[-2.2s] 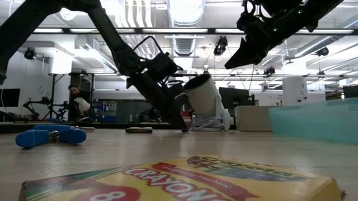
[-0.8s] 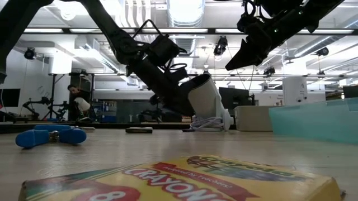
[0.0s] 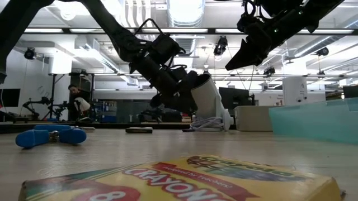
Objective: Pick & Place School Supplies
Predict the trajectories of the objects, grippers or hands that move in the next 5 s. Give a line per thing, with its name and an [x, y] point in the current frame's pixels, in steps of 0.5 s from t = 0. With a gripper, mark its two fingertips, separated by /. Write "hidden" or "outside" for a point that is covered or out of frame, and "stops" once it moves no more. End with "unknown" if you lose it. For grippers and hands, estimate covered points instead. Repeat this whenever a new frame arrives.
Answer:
robot's left gripper: [188, 110]/[195, 107] [184, 110]/[189, 109] [181, 113]/[187, 112] [180, 121]/[186, 121] [181, 120]/[187, 120] [179, 126]/[185, 127] [182, 128]/[189, 129] [183, 130]/[185, 130] [182, 131]/[185, 131] [182, 132]/[185, 132] [183, 126]/[185, 126]

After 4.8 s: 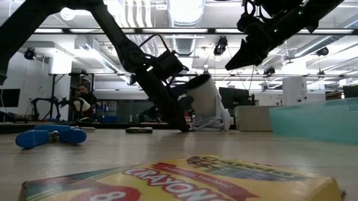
small dark purple flash drive: [189, 130] [192, 127] [196, 124] [214, 113] [227, 114] [231, 112] [235, 103] [234, 93] [226, 84] [218, 74] [214, 67]
robot's left gripper: [182, 128]/[185, 128] [182, 128]/[184, 128] [186, 119]/[189, 119] [202, 116]/[204, 116] [219, 106]/[222, 106] [221, 112]/[223, 112] [227, 103]/[230, 102] [229, 87]/[231, 88] [214, 78]/[215, 82] [212, 69]/[213, 73] [207, 56]/[208, 61]

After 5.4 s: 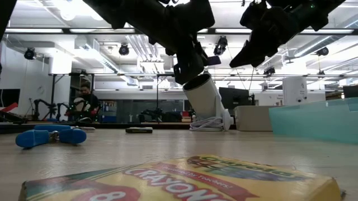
small dark purple flash drive: [211, 61] [211, 61] [218, 61] [222, 59] [224, 54] [225, 52] [225, 52] [225, 52] [225, 53] [226, 54] [226, 58]
robot's left gripper: [204, 57]/[205, 61] [204, 57]/[205, 61] [209, 57]/[210, 62] [213, 55]/[214, 60] [217, 48]/[218, 52] [217, 48]/[218, 52] [217, 48]/[218, 52] [217, 48]/[218, 52] [216, 47]/[218, 53] [215, 44]/[219, 56] [206, 43]/[210, 55]
robot's right gripper: [231, 64]/[230, 65] [231, 62]/[229, 65] [230, 57]/[226, 64] [227, 50]/[222, 59] [226, 51]/[223, 59] [225, 52]/[223, 57] [224, 55]/[224, 56] stops

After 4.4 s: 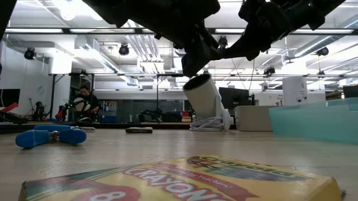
small dark purple flash drive: [225, 54] [226, 57] [230, 59] [254, 54] [269, 73] [269, 89] hidden hidden hidden hidden hidden
robot's left gripper: [216, 45]/[219, 55] [214, 44]/[218, 56] [193, 33]/[198, 42] [157, 23]/[160, 24] [135, 8]/[135, 4] stops
robot's right gripper: [224, 56]/[224, 56] [224, 55]/[224, 56] [233, 61]/[233, 62] [263, 52]/[263, 53] [271, 75]/[272, 75] [268, 98]/[269, 98] [270, 112]/[272, 112] [271, 114]/[274, 114] [268, 114]/[275, 114] [259, 101]/[265, 101] [235, 74]/[239, 77]

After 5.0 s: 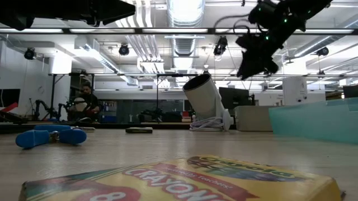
robot's left gripper: [134, 10]/[135, 7] [133, 16]/[135, 12] [133, 25]/[134, 21] [132, 28]/[134, 23] [132, 28]/[134, 23] [115, 52]/[119, 54] [83, 73]/[86, 76] [54, 93]/[57, 99] [48, 108]/[53, 112] [53, 115]/[57, 119] [50, 123]/[53, 128]
robot's right gripper: [235, 74]/[239, 77] [220, 64]/[221, 67] [226, 55]/[224, 58] [252, 39]/[249, 44] [251, 25]/[247, 30] [247, 42]/[244, 46] [247, 42]/[243, 47] [246, 42]/[243, 46] [243, 38]/[239, 42] [241, 35]/[236, 39] [241, 35]/[236, 39]

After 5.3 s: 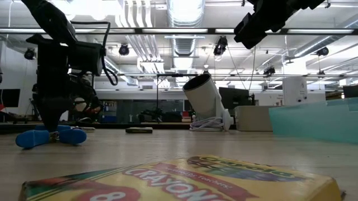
blue-handled pliers: [64, 129] [64, 129] [63, 128] [76, 120] [108, 89] [130, 57] [100, 48] [58, 46] [6, 47] hidden hidden
robot's left gripper: [49, 128]/[51, 133] [48, 129]/[51, 134] [49, 132]/[50, 133] [67, 123]/[68, 125] [102, 93]/[103, 93] [123, 60]/[124, 60] [117, 47]/[117, 46] [37, 48]/[31, 45] outside outside outside
robot's right gripper: [240, 35]/[237, 39] [241, 35]/[236, 39] [240, 36]/[237, 39] [240, 36]/[237, 39] [240, 36]/[237, 39] [240, 36]/[237, 39] [240, 36]/[237, 39] [240, 36]/[237, 39] [240, 36]/[237, 40] [237, 39]/[234, 42] [233, 42]/[231, 45]

